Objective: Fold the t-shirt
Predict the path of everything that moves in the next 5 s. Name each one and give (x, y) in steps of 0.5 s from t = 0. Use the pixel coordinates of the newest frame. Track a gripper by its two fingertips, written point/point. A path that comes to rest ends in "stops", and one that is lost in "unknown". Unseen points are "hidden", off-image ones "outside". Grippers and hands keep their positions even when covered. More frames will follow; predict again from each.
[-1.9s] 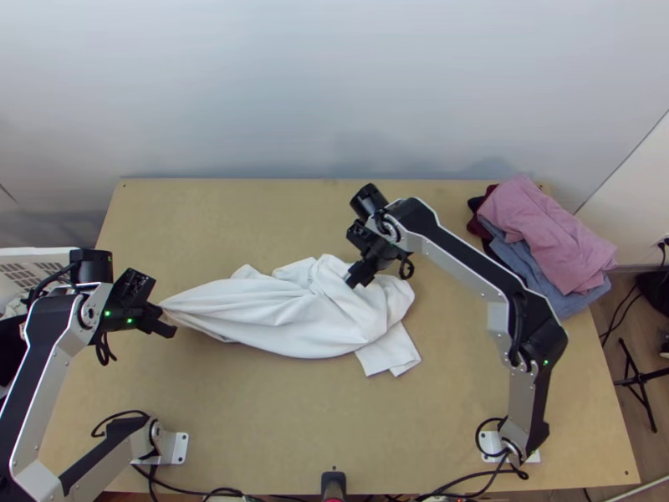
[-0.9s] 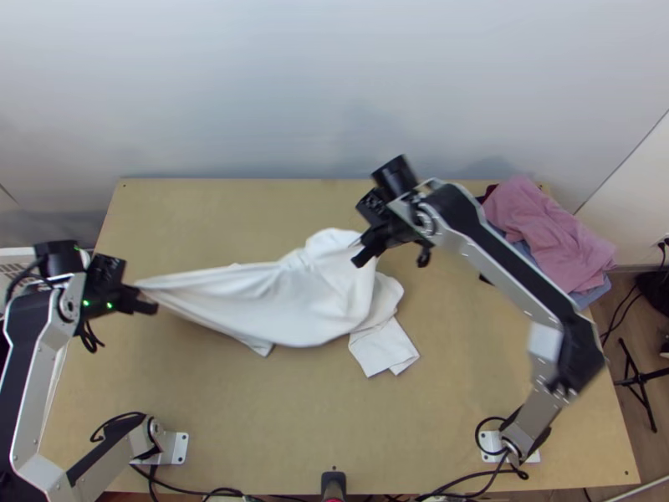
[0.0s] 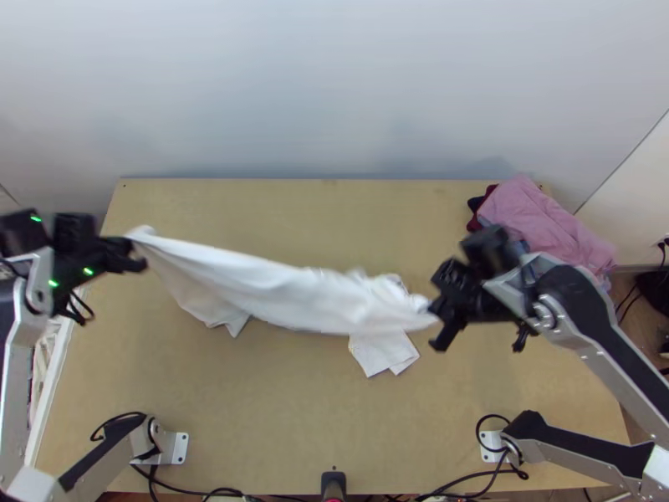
white t-shirt: (287, 297) (316, 335) (316, 335) (315, 335) (315, 335) (304, 325) (293, 279) (285, 233) (296, 225) (333, 259) (339, 291)
robot's left gripper: (132, 238)/(133, 238) (202, 298)/(202, 298) (209, 312)/(209, 312) (200, 308)/(201, 308) (194, 303)/(194, 304) (174, 289)/(174, 289) (123, 239)/(123, 239) (72, 167)/(73, 167) (25, 136)/(25, 136) outside (39, 214)/(39, 214)
robot's right gripper: (426, 306)/(426, 306) (423, 371)/(438, 343) (389, 352)/(406, 323) (358, 355)/(371, 328) (353, 349)/(359, 338) (366, 319)/(366, 319) (396, 251)/(396, 250) (473, 167)/(474, 167) (590, 144)/(590, 144) outside outside

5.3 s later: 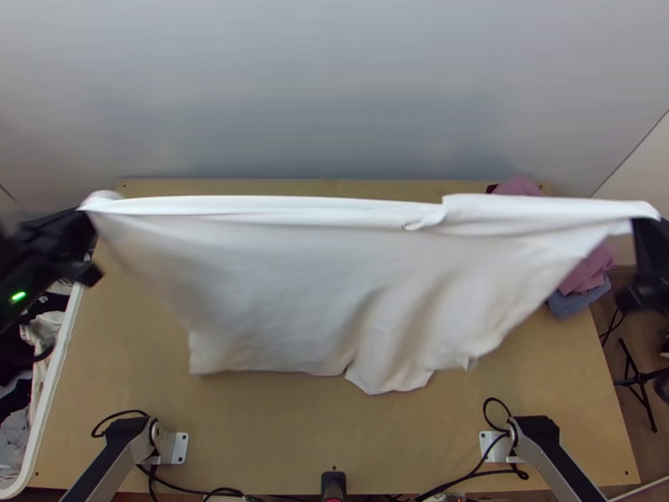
white t-shirt: (345, 280) (337, 277) (326, 264) (323, 261) (323, 267) (323, 277) stops
robot's left gripper: (98, 199)/(99, 199) (187, 201)/(187, 201) (192, 175)/(192, 175) (209, 175)/(209, 175) (220, 197)/(220, 197) (221, 216)/(221, 216) (218, 235)/(218, 235) (218, 246)/(220, 246) (204, 243)/(230, 252) (171, 231)/(200, 245) (202, 275)/(225, 300)
robot's right gripper: (637, 199)/(638, 199) (512, 187)/(512, 187) (465, 166)/(466, 166) (450, 158)/(450, 158) (436, 181)/(436, 181) (425, 202)/(425, 202) (429, 222)/(429, 222) (428, 246)/(428, 246) (418, 261)/(446, 254) (424, 273)/(455, 263) (416, 317)/(445, 300)

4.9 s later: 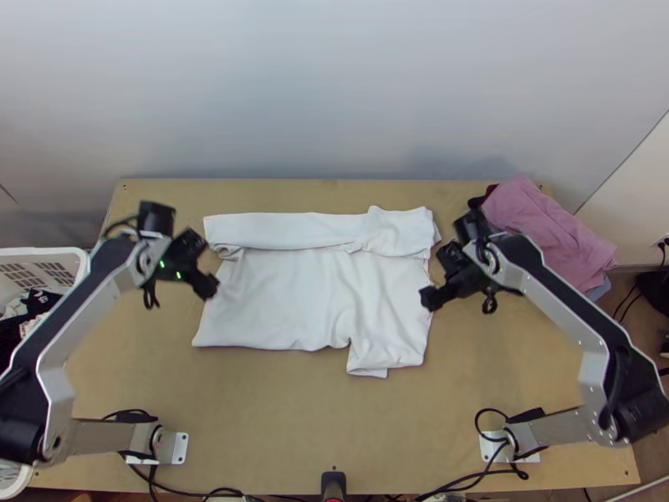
white t-shirt: (323, 282) (323, 282) (323, 282) (323, 282) (323, 282) (324, 279) (325, 276) (325, 269) (325, 260) (325, 253) (323, 248)
robot's left gripper: (193, 263)/(218, 285) (218, 307)/(235, 338) (224, 318)/(235, 352) (221, 322)/(231, 356) (218, 325)/(226, 353) (215, 327)/(216, 332) (212, 307)/(212, 307) (216, 271)/(216, 271) (215, 262)/(215, 262) (220, 249)/(220, 249) (223, 237)/(223, 237)
robot's right gripper: (419, 306)/(449, 291) (412, 353)/(436, 330) (405, 376)/(424, 347) (403, 374)/(420, 346) (399, 366)/(414, 341) (401, 352)/(403, 349) (412, 340)/(412, 339) (412, 292)/(412, 292) (409, 249)/(409, 249) (407, 236)/(407, 236) (411, 224)/(412, 224)

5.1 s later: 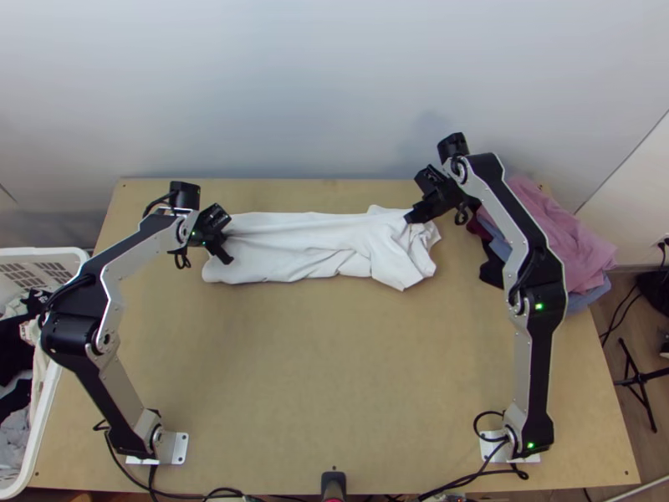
robot's left gripper: (223, 238)/(223, 238) (199, 219)/(221, 240) (168, 206)/(194, 224) (180, 228)/(206, 240) (187, 243)/(212, 248) (191, 242)/(215, 245) (196, 241)/(220, 243) (204, 243)/(228, 244) (216, 247)/(239, 245) (235, 253)/(243, 252) (233, 244)/(235, 243)
robot's right gripper: (410, 221)/(411, 221) (402, 231)/(426, 221) (411, 229)/(438, 219) (404, 233)/(429, 222) (385, 225)/(386, 224) (373, 237)/(373, 237) (380, 241)/(380, 241) (382, 244)/(382, 244) (381, 246)/(381, 246) stops

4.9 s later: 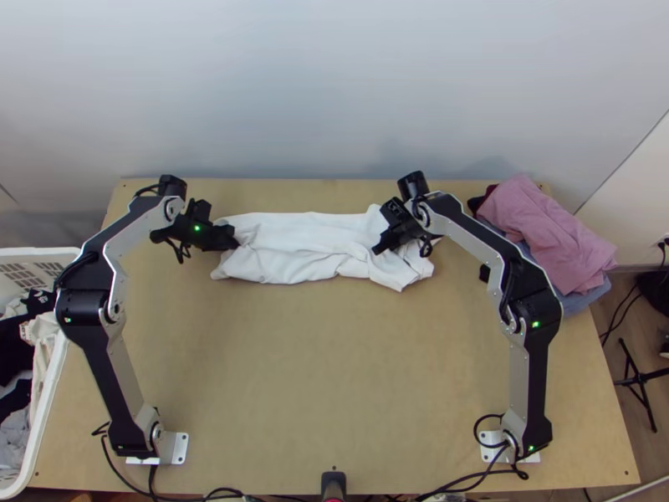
white t-shirt: (325, 247) (323, 247) (298, 249) (305, 247) (329, 246) (341, 245) stops
robot's left gripper: (236, 249)/(238, 248) (226, 238)/(228, 237) (200, 244)/(202, 243) (218, 228)/(220, 228) (324, 229)/(327, 229) (370, 231)/(375, 233) (344, 227)/(366, 231) (306, 238)/(323, 245) (304, 249)/(310, 252) (300, 255)/(306, 258) (299, 256)/(305, 259)
robot's right gripper: (379, 250)/(379, 250) (373, 239)/(373, 239) (383, 228)/(383, 228) (394, 227)/(394, 227) (425, 223)/(425, 223) (444, 233)/(444, 233) (441, 238)/(443, 237) (426, 240)/(429, 239) (375, 220)/(375, 220) (336, 237)/(336, 237) (368, 252)/(368, 252)

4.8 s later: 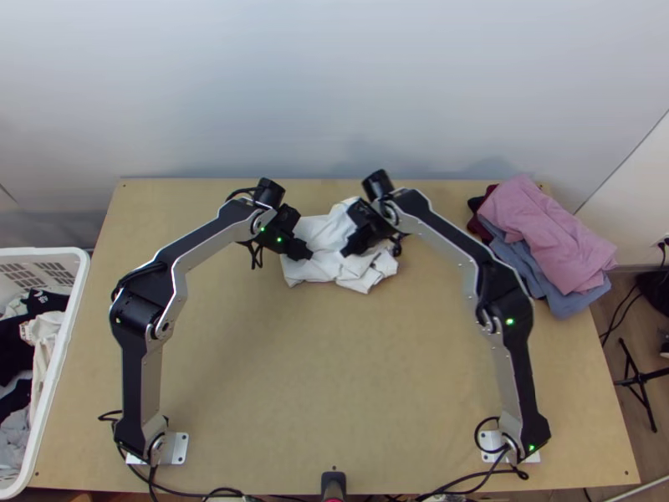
robot's left gripper: (300, 256)/(305, 259) (299, 255)/(304, 258) (302, 247)/(311, 251) (278, 228)/(300, 233) (266, 231)/(289, 237) (266, 234)/(289, 240) (265, 237)/(288, 243) (261, 238)/(285, 244) (258, 242)/(282, 248) (263, 248)/(287, 256) (267, 252)/(290, 261)
robot's right gripper: (344, 251)/(345, 251) (411, 250)/(412, 250) (405, 235)/(407, 234) (360, 232)/(360, 232) (363, 239)/(363, 239) (380, 235)/(405, 226) (401, 245)/(425, 243) (400, 240)/(422, 240) (388, 243)/(411, 243) (399, 241)/(420, 243) (395, 241)/(414, 244)

